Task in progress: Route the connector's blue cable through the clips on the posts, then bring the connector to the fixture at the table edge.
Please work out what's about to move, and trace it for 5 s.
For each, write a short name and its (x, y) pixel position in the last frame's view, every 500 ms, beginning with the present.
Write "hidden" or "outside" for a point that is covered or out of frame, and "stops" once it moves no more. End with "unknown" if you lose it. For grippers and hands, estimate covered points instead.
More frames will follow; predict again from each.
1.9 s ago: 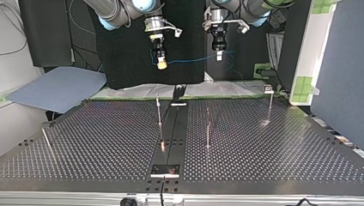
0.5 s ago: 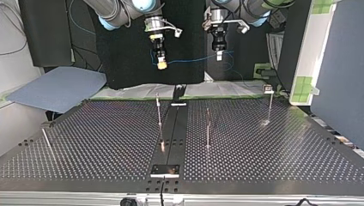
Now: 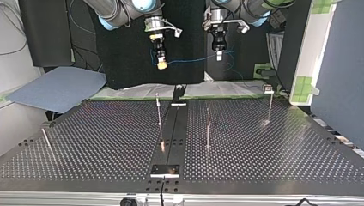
blue cable with connector: (213, 56) (213, 56) (213, 56) (213, 56) (213, 54) (213, 56) (214, 59) (216, 67) (217, 74) (217, 82) (216, 90)
robot's left gripper: (219, 60) (219, 60) (219, 60) (219, 59) (219, 56) (218, 61) (217, 63) (218, 66) (225, 76) (229, 86) (228, 92)
robot's right gripper: (163, 65) (163, 65) (163, 65) (163, 65) (163, 65) (164, 66) (166, 62) (167, 66) (168, 79) (167, 89) (166, 96)

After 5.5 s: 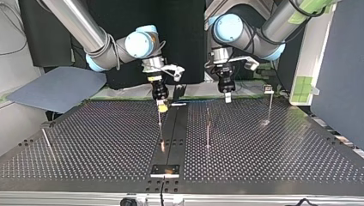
blue cable with connector: (215, 98) (213, 104) (212, 107) (213, 106) (213, 105) (213, 104) (213, 106) (213, 110) (213, 110) (212, 112) (210, 119)
robot's left gripper: (228, 101) (228, 110) (227, 112) (231, 112) (230, 112) (229, 109) (230, 111) (230, 117) (231, 119) (231, 124) (232, 133)
robot's right gripper: (164, 106) (159, 112) (156, 113) (156, 114) (156, 115) (158, 111) (157, 112) (157, 115) (156, 115) (154, 117) (148, 120)

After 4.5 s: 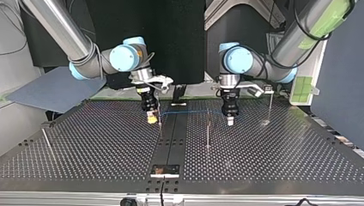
blue cable with connector: (212, 112) (210, 119) (209, 119) stops
robot's left gripper: (231, 124) (232, 133) (233, 138) (232, 140) (233, 140) (233, 138) (235, 136) (231, 129) (226, 118) (219, 113) (216, 112)
robot's right gripper: (154, 117) (148, 120) (144, 127) (144, 128) (144, 129) (144, 129) stops

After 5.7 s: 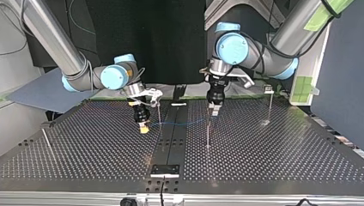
robot's left gripper: (214, 111) (211, 110) (209, 109) (200, 105) (194, 109) (188, 113) (193, 114) (190, 114) (193, 116) (192, 121) (192, 126)

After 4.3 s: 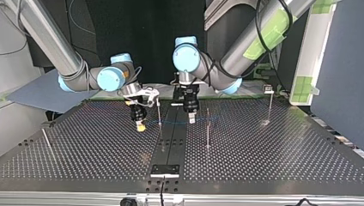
blue cable with connector: (206, 118) (206, 118) (206, 118) (206, 119) (206, 120) (206, 120) (206, 119) (204, 118) (203, 114) (202, 111) (201, 106)
robot's left gripper: (192, 119) (192, 122) (193, 128) (193, 127) (196, 129) (196, 130) (197, 128) (190, 122) (190, 111) (190, 104) (183, 98)
robot's right gripper: (143, 125) (143, 123) (143, 123) (143, 123) (143, 123) (143, 123) (143, 123) (139, 121) (138, 114) (137, 110) (135, 102)

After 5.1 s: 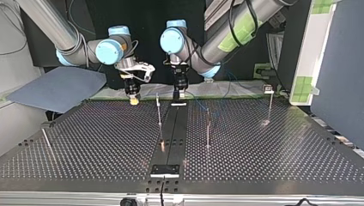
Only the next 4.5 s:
blue cable with connector: (201, 105) (200, 104) (200, 103) (199, 104) (198, 105) (197, 107) (196, 107) (194, 108) stops
robot's left gripper: (182, 96) (183, 93) (183, 91) (183, 92) (181, 92) (178, 96) (177, 97) (176, 101) (176, 103) (177, 106)
robot's right gripper: (136, 100) (136, 93) (135, 91) (132, 93) (127, 95) (127, 96) (126, 97) (119, 99) stops

